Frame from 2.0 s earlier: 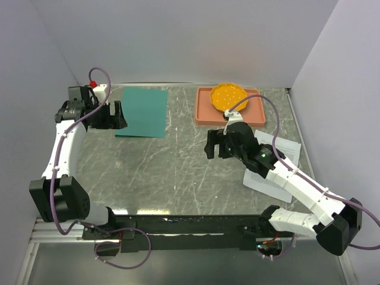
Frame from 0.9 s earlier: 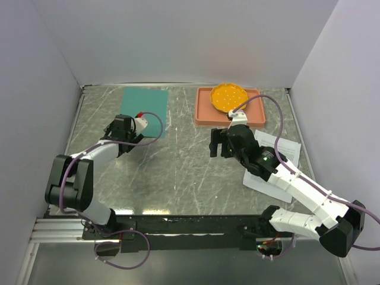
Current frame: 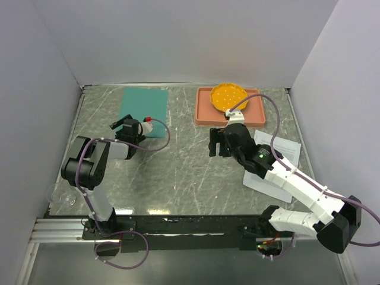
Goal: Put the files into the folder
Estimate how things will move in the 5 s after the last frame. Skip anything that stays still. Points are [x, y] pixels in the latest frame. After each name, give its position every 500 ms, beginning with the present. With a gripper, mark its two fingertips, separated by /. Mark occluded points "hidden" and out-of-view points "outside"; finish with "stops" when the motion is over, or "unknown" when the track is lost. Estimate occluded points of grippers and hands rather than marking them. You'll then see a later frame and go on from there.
teal folder: [142, 112] [143, 112] [143, 111] [144, 108] [144, 103] [144, 102] [144, 102] [144, 102] [144, 101] [145, 99] [145, 98]
robot's left gripper: [115, 123]/[125, 137] [117, 121]/[127, 134] [120, 119]/[130, 132] [121, 117]/[130, 130] [126, 116]/[126, 116] [116, 104]/[130, 112] [111, 112]/[121, 124] [112, 109]/[121, 121] [116, 117]/[121, 122] [120, 115]/[120, 115] [117, 110]/[117, 110]
robot's right gripper: [210, 145]/[228, 143] [210, 146]/[228, 144] [210, 146]/[227, 144] [210, 146]/[227, 144] [214, 144]/[227, 143] [207, 145]/[222, 144] [205, 146]/[222, 144] [204, 148]/[220, 146] [206, 147]/[220, 145] [210, 145]/[218, 144] [198, 143]/[214, 141]

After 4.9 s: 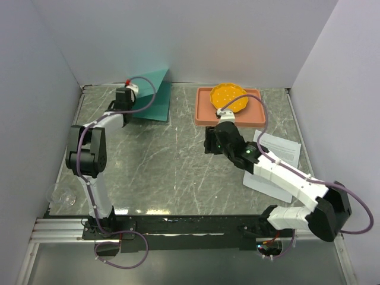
teal folder: [145, 97] [141, 101] [136, 107] [137, 110] [146, 121] [155, 141] [166, 159] [172, 166] stops
robot's left gripper: [118, 110]/[118, 110] [117, 120]/[117, 120] [114, 128]/[114, 128] [116, 131]/[116, 131] [107, 137]/[124, 135] [95, 132]/[116, 128] [108, 128]/[127, 128] [116, 135]/[134, 139] [131, 133]/[148, 140] stops
robot's right gripper: [205, 143]/[217, 142] [175, 126]/[191, 128] [166, 127]/[178, 132] [160, 129]/[169, 135] [170, 135]/[170, 135] [189, 144]/[189, 144] [207, 166]/[207, 166] [216, 174]/[235, 174] [241, 168]/[261, 173] [241, 175]/[255, 178] [240, 179]/[250, 181]

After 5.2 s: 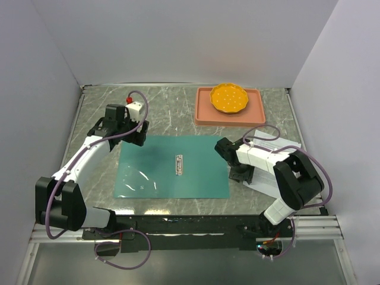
printed paper sheet: [273, 166] [273, 166] [267, 166] [249, 165] [218, 157] [213, 157] [213, 157] [213, 157] [212, 158] [207, 160] [202, 159]
robot's left gripper: [128, 132]/[145, 139] [127, 132]/[144, 139] [125, 134]/[143, 140] [119, 137]/[137, 143] [109, 143]/[128, 147] stops
robot's right gripper: [240, 181]/[250, 183] [244, 182]/[249, 184] [247, 181]/[247, 181] [225, 183]/[225, 183] [196, 182]/[196, 182] [182, 169]/[195, 167] [232, 136]/[241, 138] [235, 140]/[240, 141] [233, 143]/[236, 144] [231, 145]/[231, 145] [213, 135]/[213, 135]

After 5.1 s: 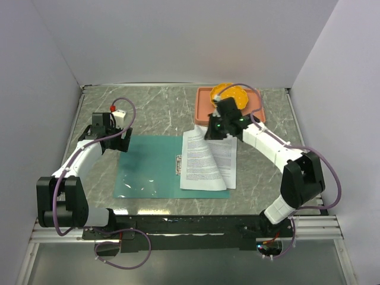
printed paper sheet: [201, 159] [201, 160] [201, 160] [201, 160] [201, 160] [199, 160] [194, 160] [178, 149] [166, 145] [159, 149] [153, 153]
robot's left gripper: [108, 141]/[127, 146] [108, 141]/[127, 146] [108, 141]/[127, 146] [108, 141]/[127, 146] [108, 140]/[127, 145] [107, 140]/[126, 145] [107, 141]/[126, 147] [108, 143]/[127, 149] [100, 144]/[119, 149] [93, 161]/[111, 167] [95, 167]/[112, 175]
robot's right gripper: [205, 138]/[205, 138] [182, 121]/[182, 121] [215, 139]/[228, 141] [212, 143]/[223, 145] [213, 148]/[221, 149] [212, 155]/[217, 156] [209, 154]/[209, 154] [180, 139]/[180, 139] [175, 137]/[175, 137] [167, 145]/[167, 145] [163, 149]/[163, 149]

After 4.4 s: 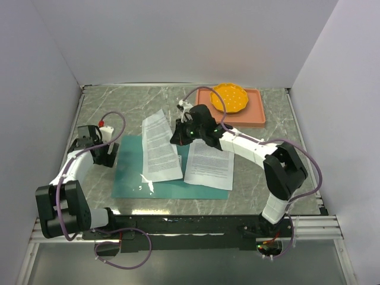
printed paper sheet: [160, 148] [155, 152] [149, 157] [145, 165] [143, 162] [140, 167] [140, 168] [141, 168] [140, 167] [141, 168] [142, 169]
robot's left gripper: [92, 157]/[111, 162] [95, 167]/[112, 175] [92, 167]/[109, 176] [92, 167]/[109, 176] [92, 167]/[108, 176] [91, 167]/[108, 176] [92, 166]/[108, 176] [98, 163]/[112, 175] [105, 163]/[118, 175] stops
robot's right gripper: [170, 141]/[170, 141] [163, 150]/[163, 150] [162, 150]/[162, 150] [163, 161]/[163, 161] [158, 157]/[158, 157] [156, 163]/[156, 163] [157, 164]/[157, 164] [164, 166]/[164, 166] [156, 160]/[156, 160] [159, 164]/[159, 164] [159, 166]/[161, 167]

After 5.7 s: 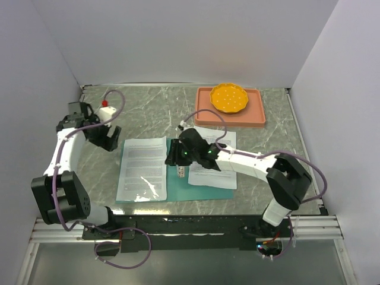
teal folder: [175, 169] [175, 169] [172, 165] [167, 159] stops
printed paper sheet: [142, 169] [142, 169] [140, 165] [136, 159] [134, 157] stops
printed paper sheet: [213, 158] [213, 158] [211, 155] [206, 153] [204, 153] stops
robot's left gripper: [102, 138]/[118, 146] [137, 142]/[149, 151] [138, 137]/[150, 146] [141, 136]/[153, 145] [151, 139]/[160, 145] [162, 152]/[166, 154] [165, 158]/[167, 159] [165, 162]/[167, 163] [164, 163]/[168, 165] [165, 163]/[168, 164] [167, 164]/[168, 164]
robot's right gripper: [166, 162]/[173, 162] [177, 176]/[181, 176] [174, 173]/[176, 173] [168, 165]/[171, 165] [176, 145]/[179, 146] [176, 161]/[178, 161] [175, 165]/[176, 166] stops

